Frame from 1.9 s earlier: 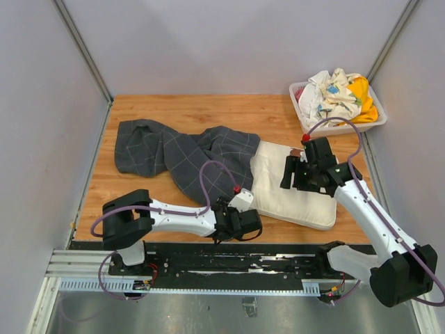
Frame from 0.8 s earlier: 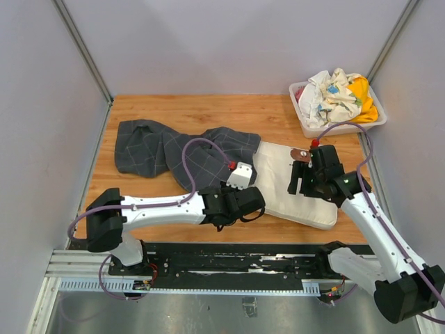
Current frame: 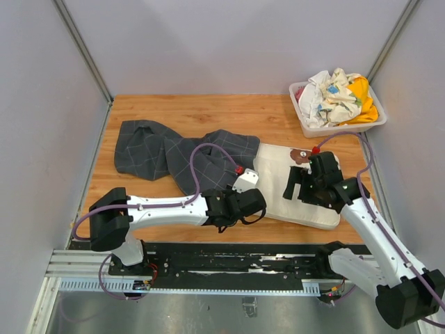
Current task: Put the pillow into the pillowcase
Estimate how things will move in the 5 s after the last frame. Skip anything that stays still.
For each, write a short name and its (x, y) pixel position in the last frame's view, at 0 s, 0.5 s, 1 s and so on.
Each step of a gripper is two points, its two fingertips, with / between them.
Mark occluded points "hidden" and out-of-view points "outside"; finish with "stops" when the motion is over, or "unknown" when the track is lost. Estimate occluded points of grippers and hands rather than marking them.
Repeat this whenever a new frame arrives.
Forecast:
cream pillow with bear print: (296, 185) (294, 186) (286, 181) (273, 174) (258, 166) (247, 169) (244, 177) (243, 181) stops
dark grey checked pillowcase: (188, 156) (188, 156) (183, 154) (172, 152) (166, 179) (174, 210) (180, 220) (182, 224) stops
robot's left gripper: (237, 204)/(237, 204) (237, 205)/(237, 205) (235, 201)/(235, 201) (245, 178)/(245, 178) (255, 178)/(255, 178) (247, 183)/(256, 186) (217, 162)/(234, 163) (197, 174)/(213, 172) (204, 181)/(205, 181) (206, 167)/(206, 167) (208, 180)/(216, 179)
robot's right gripper: (285, 195)/(310, 200) (271, 202)/(292, 204) (268, 195)/(269, 195) (255, 172)/(257, 173) (246, 165)/(247, 165) (246, 170)/(247, 170) (254, 185)/(255, 185) (264, 195)/(272, 194) (265, 192)/(274, 191) (259, 181)/(268, 179) (258, 181)/(268, 180)

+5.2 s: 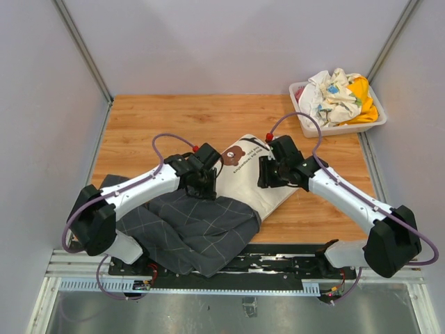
cream pillow with bear print: (243, 181) (243, 181) (243, 181) (243, 181) (244, 182) (246, 185) (246, 186) (247, 186) (275, 185) (281, 182) (281, 180)
dark grey checked pillowcase: (181, 225) (180, 226) (179, 227) (178, 227) (178, 227) (179, 227) (179, 227) (180, 226) (179, 204) (173, 195) (172, 193)
robot's left gripper: (210, 198)/(215, 198) (200, 210)/(202, 209) (191, 193)/(201, 190) (185, 188)/(196, 186) (190, 182)/(190, 182) (188, 188)/(188, 188) (189, 188)/(189, 188) (192, 179)/(192, 179) (218, 136)/(218, 136) (227, 131)/(227, 131) (228, 137)/(228, 137)
robot's right gripper: (259, 184)/(268, 183) (259, 187)/(269, 186) (259, 188)/(269, 187) (259, 188)/(269, 187) (249, 173)/(263, 170) (224, 171)/(240, 165) (222, 178)/(231, 174) (230, 175)/(231, 175) (246, 152)/(247, 152) (251, 144)/(265, 145) (255, 159)/(275, 159)

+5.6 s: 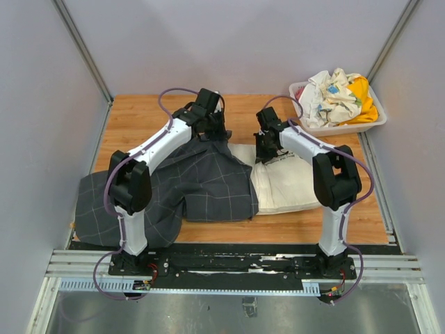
cream pillow with bear print: (281, 178) (281, 176) (281, 173) (281, 172) (281, 171) (280, 170) (281, 167) (282, 163) (273, 170) (267, 182) (267, 183)
robot's left gripper: (227, 138)/(227, 138) (239, 123)/(239, 123) (246, 124)/(246, 124) (242, 136)/(242, 136) (240, 137)/(240, 137) (241, 136)/(241, 136) (241, 135)/(241, 135) (249, 124)/(249, 124) (256, 114)/(256, 114) (252, 125)/(255, 123) (224, 137)/(235, 136)
robot's right gripper: (258, 163)/(259, 163) (260, 149)/(260, 149) (253, 133)/(260, 134) (257, 141)/(280, 142) (257, 152)/(279, 151) (263, 153)/(264, 153) (266, 148)/(267, 148) (261, 135)/(262, 135) (243, 140)/(244, 140) (251, 154)/(252, 155) (247, 157)/(258, 160)

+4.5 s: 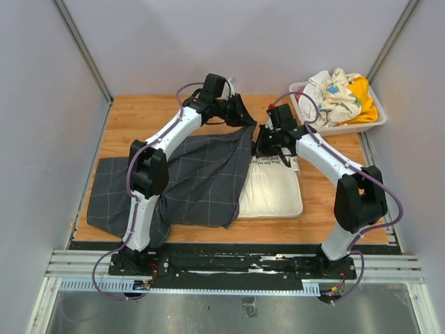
cream pillow with bear print: (267, 182) (267, 183) (268, 184) (268, 184) (268, 184) (265, 183) (262, 182) (261, 177) (260, 164) (262, 162) (265, 163)
dark grey checked pillowcase: (172, 184) (171, 187) (170, 189) (170, 189) (170, 189) (169, 187) (169, 186) (169, 182) (182, 157) (187, 151) (187, 155)
robot's left gripper: (253, 124)/(255, 123) (225, 137)/(235, 136) (222, 188)/(234, 191) (230, 195)/(244, 198) (232, 201)/(232, 201) (233, 196)/(233, 196) (234, 197)/(234, 197) (239, 183)/(239, 183) (253, 156)/(253, 156) (253, 165)/(253, 165) (252, 181)/(252, 181)
robot's right gripper: (251, 154)/(251, 154) (247, 157)/(258, 160) (263, 151)/(281, 156) (277, 171)/(297, 177) (274, 180)/(295, 184) (262, 199)/(284, 198) (264, 202)/(265, 202) (262, 184)/(264, 185) (257, 167)/(258, 167) stops

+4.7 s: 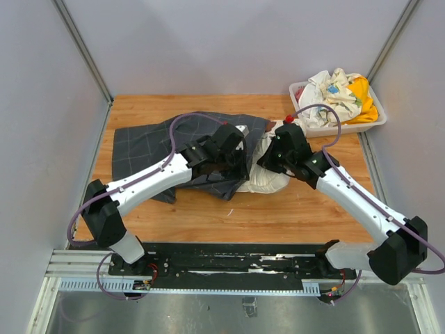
cream pillow with bear print: (266, 159) (264, 167) (263, 175) (265, 176) (264, 174) (259, 166) (260, 172) stops
robot's left gripper: (249, 178)/(249, 178) (253, 185)/(253, 185) (254, 188)/(254, 188) (255, 189)/(255, 189) (255, 189)/(255, 189) (262, 173)/(262, 173) (249, 190)/(253, 190) (252, 145)/(265, 146) (252, 148)/(264, 152) (252, 144)/(252, 144) (253, 133)/(253, 133)
robot's right gripper: (259, 161)/(261, 162) (259, 180)/(260, 180) (255, 181)/(267, 185) (263, 189)/(278, 193) (259, 190)/(260, 190) (254, 172)/(255, 172) (252, 184)/(263, 187) (274, 164)/(290, 169) (282, 164)/(297, 170) (279, 164)/(294, 171) (272, 155)/(288, 161)

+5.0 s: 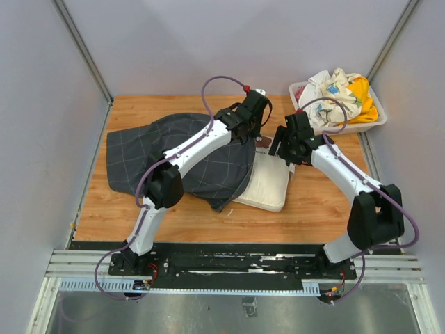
cream pillow with bear print: (261, 172) (261, 168) (252, 167) (243, 167) (240, 174) (243, 178) (245, 178) (245, 178) (245, 179) (243, 178) (234, 173)
dark grey checked pillowcase: (184, 158) (184, 158) (181, 157) (178, 156) (176, 155) (178, 154) (179, 154) (179, 154) (179, 153) (179, 150) (177, 145)
robot's left gripper: (253, 132)/(253, 132) (255, 130)/(255, 130) (257, 131)/(257, 131) (259, 126)/(259, 126) (256, 136)/(256, 136) (250, 140)/(258, 140) (244, 156)/(256, 159) (208, 183)/(222, 187) (183, 204)/(206, 210) (194, 199)/(199, 200) (198, 181)/(198, 181)
robot's right gripper: (271, 153)/(287, 159) (265, 154)/(271, 156) (252, 149)/(253, 149) (242, 139)/(243, 139) (241, 149)/(245, 153) (259, 151)/(270, 156) (268, 180)/(281, 186) (263, 192)/(276, 196) (250, 203)/(263, 204) (246, 201)/(257, 203) (249, 199)/(250, 199)

